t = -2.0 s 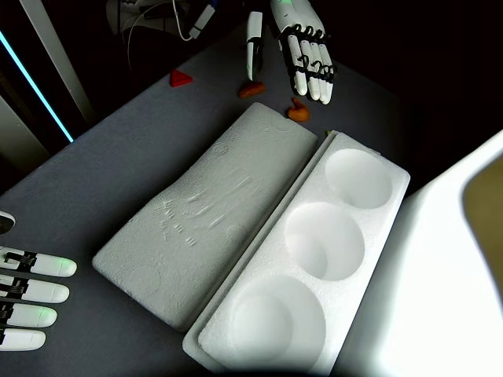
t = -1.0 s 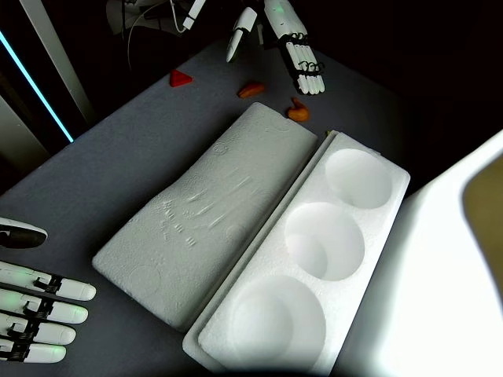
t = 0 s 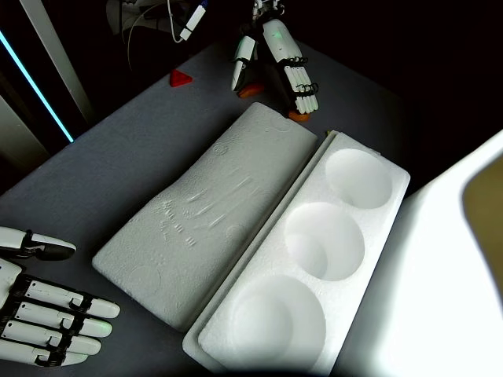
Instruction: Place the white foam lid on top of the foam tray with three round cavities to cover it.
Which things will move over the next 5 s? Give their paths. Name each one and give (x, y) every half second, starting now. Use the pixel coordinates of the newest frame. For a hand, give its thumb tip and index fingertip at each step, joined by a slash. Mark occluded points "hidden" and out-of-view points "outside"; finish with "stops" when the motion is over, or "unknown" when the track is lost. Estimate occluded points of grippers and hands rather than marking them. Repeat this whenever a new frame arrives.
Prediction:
white foam lid: (211, 214) (211, 214) (209, 216) (208, 218) (205, 217) (189, 200) (188, 185) (205, 196) (232, 221) (268, 222) (288, 233)
left robot hand: (75, 249)/(119, 310) (89, 248)/(128, 317) (95, 247)/(134, 317) (101, 246)/(139, 317) (99, 251)/(135, 319) (69, 231)/(102, 302) (49, 214)/(86, 296) (57, 225)/(94, 324) (89, 248)/(126, 373) (121, 263)/(165, 375) (145, 274)/(190, 375)
right robot hand: (233, 90)/(302, 113) (236, 96)/(302, 118) (233, 100)/(299, 123) (230, 104)/(296, 129) (231, 104)/(292, 126) (222, 84)/(288, 103) (229, 53)/(305, 63) (250, 57)/(332, 58) (267, 76)/(352, 72) (290, 76)/(385, 65) (303, 90)/(401, 80)

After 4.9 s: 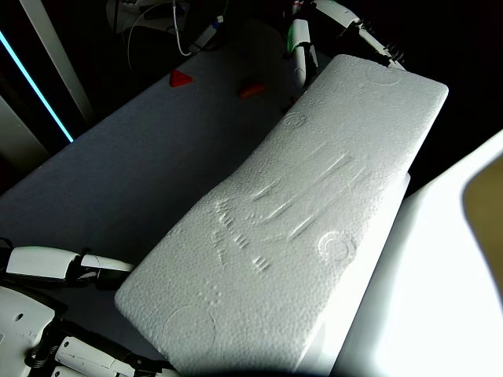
white foam lid: (284, 230) (303, 245) (320, 252) (320, 254) (310, 257) (312, 259) (311, 258) stops
left robot hand: (141, 271)/(187, 375) (164, 287)/(200, 375) (185, 292)/(220, 375) (187, 298)/(222, 375) (184, 303)/(211, 375) (185, 305)/(216, 375) (175, 307)/(207, 375) (157, 308)/(188, 375) (134, 320)/(149, 375) (105, 308)/(132, 375) (55, 246)/(106, 313)
right robot hand: (300, 87)/(399, 75) (313, 102)/(406, 101) (321, 104)/(411, 101) (320, 107)/(410, 105) (314, 111)/(405, 114) (315, 116)/(404, 118) (310, 119)/(392, 115) (302, 119)/(372, 109) (301, 117)/(368, 104) (296, 103)/(371, 102) (271, 74)/(349, 79)

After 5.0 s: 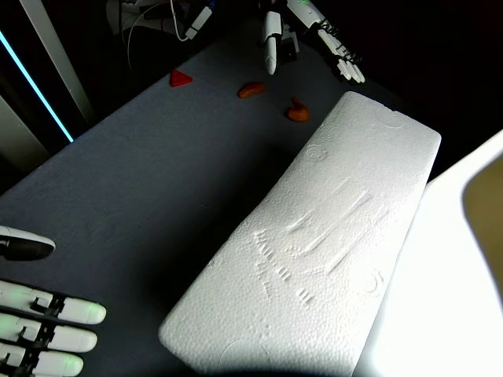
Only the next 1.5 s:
left robot hand: (55, 246)/(106, 313) (41, 202)/(100, 253) (58, 185)/(123, 218) (76, 186)/(142, 211)
right robot hand: (271, 74)/(349, 79) (226, 65)/(299, 86) (200, 70)/(267, 102) (194, 79)/(256, 115)

